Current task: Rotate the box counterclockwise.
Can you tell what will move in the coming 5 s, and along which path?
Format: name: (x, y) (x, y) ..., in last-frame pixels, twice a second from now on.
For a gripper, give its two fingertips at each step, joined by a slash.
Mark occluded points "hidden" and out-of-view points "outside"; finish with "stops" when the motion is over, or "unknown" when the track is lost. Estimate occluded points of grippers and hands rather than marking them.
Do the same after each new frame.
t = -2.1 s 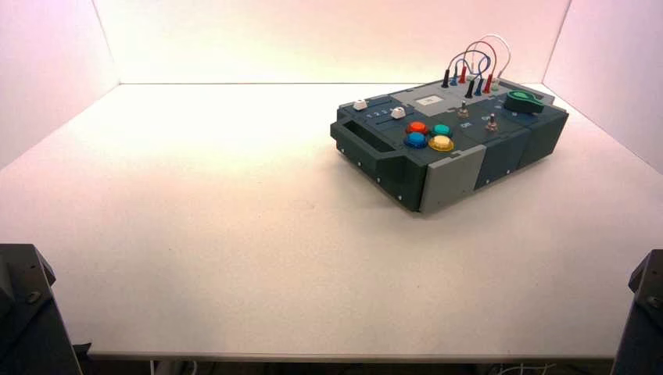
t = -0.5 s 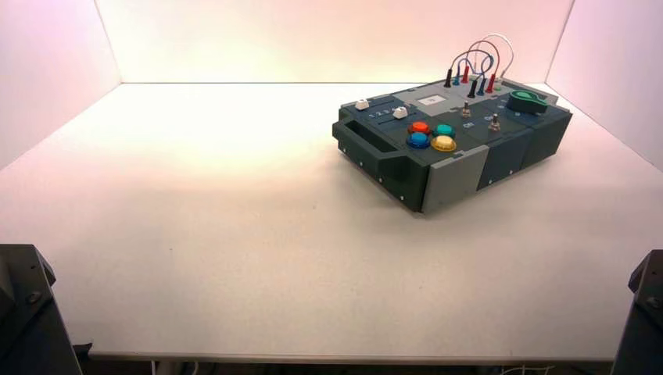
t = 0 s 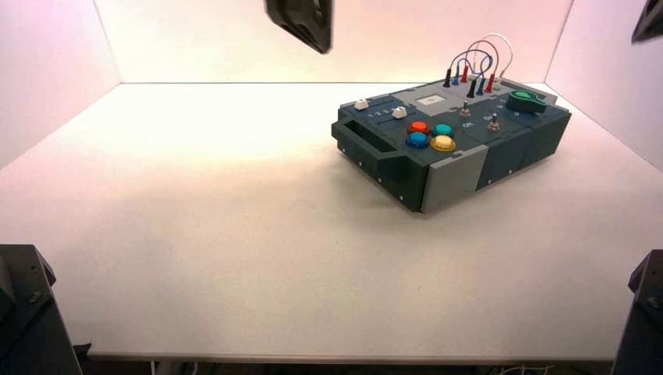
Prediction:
left gripper: (322, 54)/(327, 53) (338, 76)/(343, 75) (343, 85)/(348, 83) (344, 105)/(349, 104) (333, 105)/(338, 104) (320, 107)/(325, 106) (326, 118)/(331, 117) (329, 124)/(334, 123) stops
right gripper: (631, 41)/(634, 43) (643, 87)/(646, 89) (611, 111)/(615, 113) (583, 125)/(587, 126) (580, 128)/(584, 129) (580, 128)/(584, 129) (575, 126)/(579, 127) (566, 132)/(570, 133) (553, 128)/(557, 129) (544, 120)/(548, 121) (539, 118)/(543, 118)

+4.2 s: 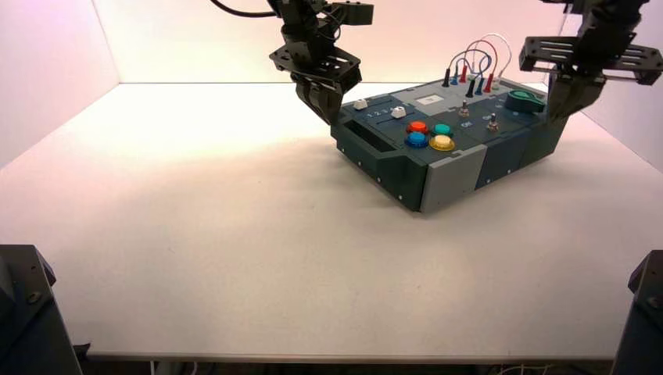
dark control box with coloured buttons: (450, 137) (450, 137) (450, 137) (449, 137) (446, 136) (438, 135) (432, 132) (429, 128) (438, 123) (454, 122) (457, 121)
left gripper: (329, 125)/(335, 124) (329, 127)/(334, 126) (328, 128)/(333, 127) (327, 129)/(333, 128) (327, 129)/(332, 128) (326, 132)/(331, 131) (327, 136)/(332, 135) (330, 140)/(335, 139) (361, 149)/(367, 148) (390, 157)/(396, 156) (393, 140)/(399, 139)
right gripper: (547, 122)/(551, 123) (542, 119)/(546, 120) (537, 116)/(541, 117) (532, 113)/(537, 113) (528, 110)/(532, 110) (517, 105)/(521, 105) (506, 99)/(511, 99) (497, 93)/(501, 93) (474, 84)/(478, 84) outside outside

